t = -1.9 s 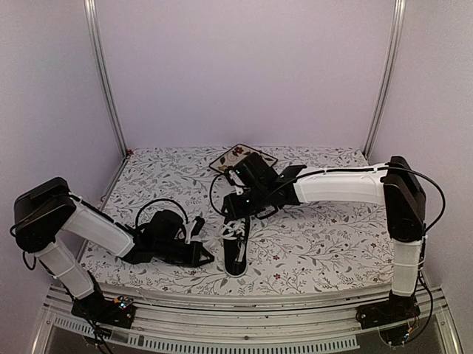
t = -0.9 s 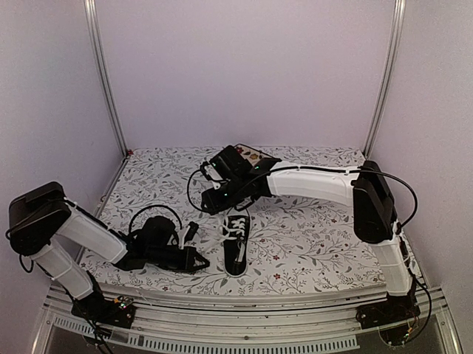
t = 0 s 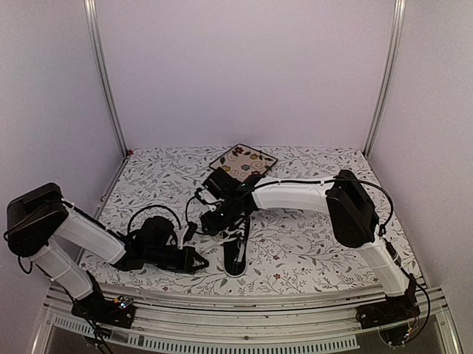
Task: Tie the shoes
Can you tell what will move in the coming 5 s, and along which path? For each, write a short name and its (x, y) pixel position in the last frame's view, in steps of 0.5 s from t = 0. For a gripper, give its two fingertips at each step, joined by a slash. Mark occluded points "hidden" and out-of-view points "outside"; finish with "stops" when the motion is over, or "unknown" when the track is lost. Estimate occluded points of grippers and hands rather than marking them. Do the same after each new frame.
robot's left gripper: (208, 264)/(208, 264) (207, 264)/(207, 264) (204, 266)/(204, 266) (204, 266)/(204, 266) (204, 266)/(204, 266) (204, 266)/(204, 266) (204, 266)/(204, 266) (209, 245)/(209, 245) (213, 223)/(213, 223) (213, 218)/(213, 218) (210, 219)/(210, 219)
robot's right gripper: (203, 231)/(216, 224) (205, 218)/(220, 209) (210, 202)/(222, 198) (279, 220)/(287, 219) (258, 213)/(273, 211) (232, 218)/(245, 212) (240, 211)/(241, 210) (258, 196)/(258, 196) (211, 236)/(211, 236) (208, 233)/(222, 222) (221, 222)/(231, 216)

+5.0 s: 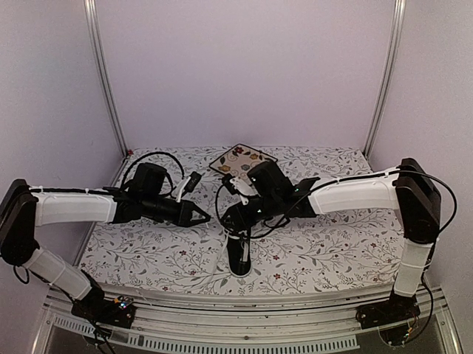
robot's left gripper: (210, 219)/(210, 219) (209, 220)/(209, 220) (210, 217)/(211, 218) (219, 243)/(228, 246) (228, 248)/(231, 248) (219, 251)/(219, 251) (209, 248)/(209, 248) (212, 251)/(212, 251) (227, 264)/(227, 264) (243, 239)/(243, 239) (225, 244)/(231, 246)
robot's right gripper: (220, 223)/(230, 217) (208, 223)/(216, 216) (210, 217)/(210, 217) (223, 216)/(223, 216) (225, 214)/(225, 214) (256, 204)/(256, 204) (292, 220)/(292, 220) (316, 224)/(316, 224) (314, 228)/(314, 228) (302, 213)/(302, 213) (289, 200)/(289, 200)

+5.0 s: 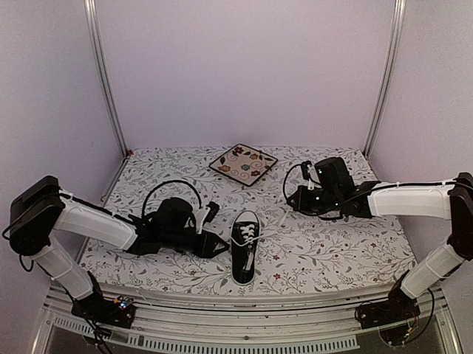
robot's left gripper: (222, 245)/(230, 248) (227, 233)/(241, 241) (230, 237)/(236, 243) (232, 240)/(232, 240) (239, 236)/(239, 236) (240, 236)/(240, 236) (246, 233)/(246, 233) (245, 233)/(245, 233) (245, 230)/(245, 230) (245, 231)/(246, 231) (214, 214)/(224, 218)
robot's right gripper: (289, 201)/(289, 201) (288, 201)/(288, 201) (288, 201)/(288, 201) (286, 202)/(286, 202) (232, 199)/(232, 199) (233, 199)/(255, 199) (240, 237)/(260, 227) (230, 243)/(250, 231) (238, 237)/(246, 232) (245, 234)/(245, 233) (248, 234)/(248, 234)

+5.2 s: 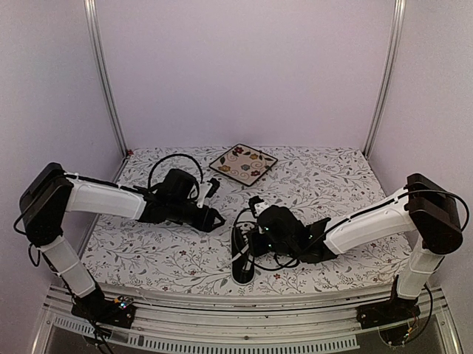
robot's left gripper: (215, 218)/(225, 222) (228, 227)/(234, 231) (234, 231)/(234, 231) (229, 237)/(229, 237) (252, 261)/(252, 261) (254, 263)/(262, 262) (218, 236)/(229, 236) (239, 214)/(250, 212) (246, 217)/(246, 217) (242, 224)/(242, 224) (241, 227)/(241, 227)
robot's right gripper: (248, 234)/(248, 234) (248, 234)/(248, 234) (248, 234)/(248, 234) (246, 230)/(246, 230) (245, 228)/(245, 228) (247, 228)/(247, 228) (243, 228)/(243, 228) (240, 230)/(240, 230) (239, 230)/(240, 230) (246, 236)/(259, 231) (256, 261)/(266, 256)

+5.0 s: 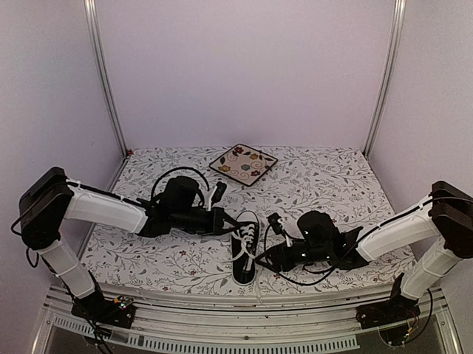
robot's left gripper: (241, 227)/(241, 227) (241, 230)/(241, 230) (241, 235)/(241, 235) (239, 252)/(240, 252) (220, 242)/(232, 243) (237, 237)/(245, 238) (240, 238)/(245, 239) (243, 238)/(246, 239) (243, 242)/(247, 242) (245, 241)/(245, 241) (245, 236)/(245, 236)
robot's right gripper: (256, 260)/(266, 256) (256, 268)/(263, 264) (260, 256)/(260, 256) (253, 244)/(253, 244) (255, 248)/(255, 248) (255, 249)/(255, 249) (255, 249)/(255, 249) (255, 250)/(255, 250) (255, 250)/(255, 250) (259, 250)/(259, 250) (251, 241)/(251, 241)

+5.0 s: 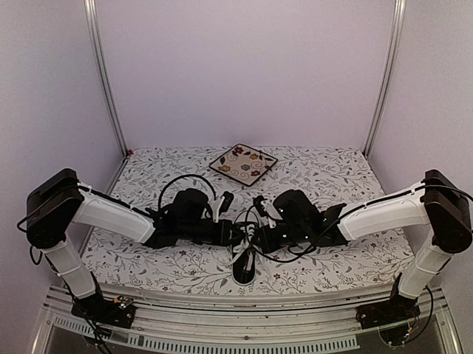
robot's left gripper: (245, 236)/(245, 236) (245, 236)/(245, 236) (246, 236)/(246, 236) (236, 233)/(241, 233) (237, 237)/(244, 239) (241, 241)/(245, 242) (245, 240)/(245, 240) (248, 244)/(248, 244) (247, 244)/(247, 244) (240, 235)/(246, 236) (232, 236)/(239, 236)

